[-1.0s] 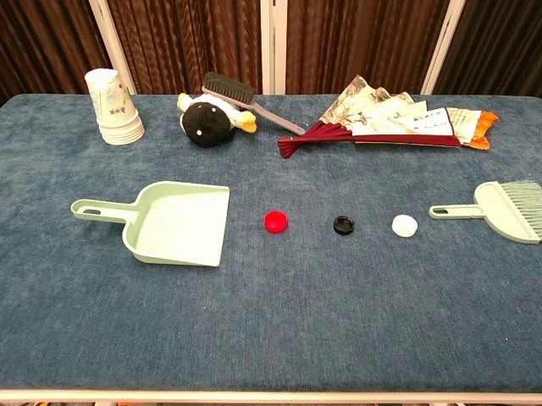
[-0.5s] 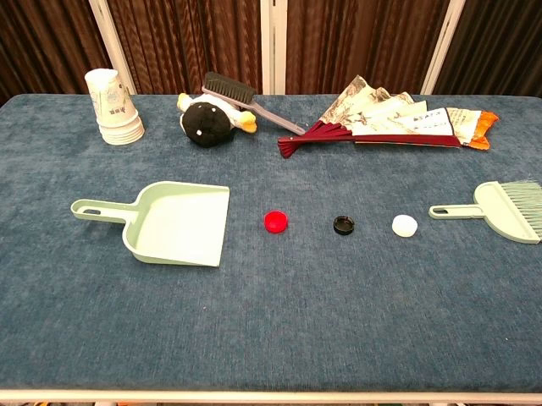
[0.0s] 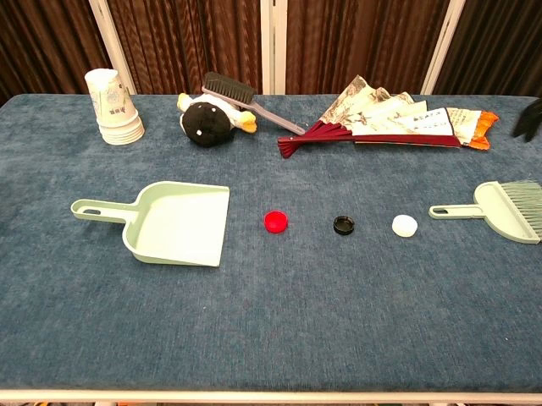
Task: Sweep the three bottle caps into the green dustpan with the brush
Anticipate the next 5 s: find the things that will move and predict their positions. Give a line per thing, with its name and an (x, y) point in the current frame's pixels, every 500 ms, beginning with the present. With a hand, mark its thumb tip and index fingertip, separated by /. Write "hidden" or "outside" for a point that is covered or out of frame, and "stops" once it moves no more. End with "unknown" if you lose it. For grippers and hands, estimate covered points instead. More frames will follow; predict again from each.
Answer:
green dustpan: (169, 222) (169, 222) (169, 222) (169, 222) (169, 222) (169, 222) (169, 222) (169, 222) (170, 222) (177, 221) (188, 220)
green hand brush: (505, 211) (505, 211) (505, 211) (503, 210) (504, 199) (515, 139) (511, 101) (514, 113) (516, 120) (504, 145) (451, 178)
left robot hand: outside outside outside outside outside (29, 162)/(57, 115) (97, 211)/(113, 171) (102, 226)/(117, 195) (106, 224)/(115, 202) (113, 223)/(120, 203) (124, 213)/(133, 195)
right robot hand: (540, 173)/(515, 135) (476, 214)/(445, 184) (471, 220)/(447, 197) (464, 221)/(448, 205) (464, 207)/(450, 191) (473, 137)/(460, 118) (477, 101)/(464, 80) (478, 113)/(467, 93) (481, 119)/(469, 99) (468, 134)/(454, 113) (422, 163)/(410, 141)

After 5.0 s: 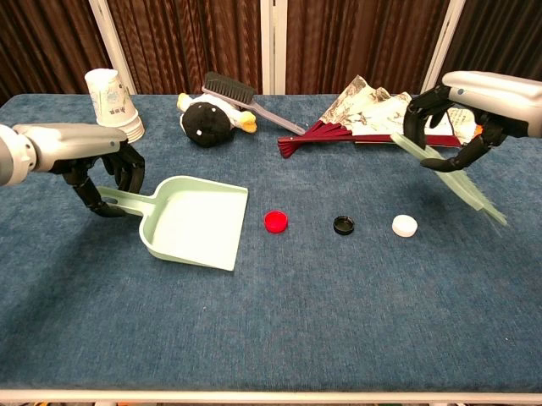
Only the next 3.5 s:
green dustpan: (188, 220) (201, 211) (217, 217) (230, 219) stops
green hand brush: (451, 178) (426, 194) (382, 207) (322, 199) (264, 185) (273, 171) (370, 161) (414, 186)
red bottle cap: (275, 222) (275, 222) (276, 222) (285, 222) (251, 219) (236, 215) stops
black bottle cap: (343, 225) (343, 225) (343, 225) (315, 223) (273, 226) (255, 224) stops
white bottle cap: (404, 226) (404, 226) (390, 228) (333, 233) (282, 243) (260, 244) stops
left robot hand: (124, 213)/(133, 195) (138, 198)/(147, 183) (155, 202)/(163, 186) (168, 205)/(175, 189) (174, 208)/(182, 192) (175, 207)/(183, 190) (171, 200)/(190, 174) (138, 166)/(165, 124)
right robot hand: (422, 163)/(410, 141) (399, 178)/(386, 156) (353, 190)/(341, 167) (291, 179)/(282, 156) (236, 164)/(230, 138) (249, 147)/(243, 120) (341, 141)/(332, 116) (400, 162)/(372, 142)

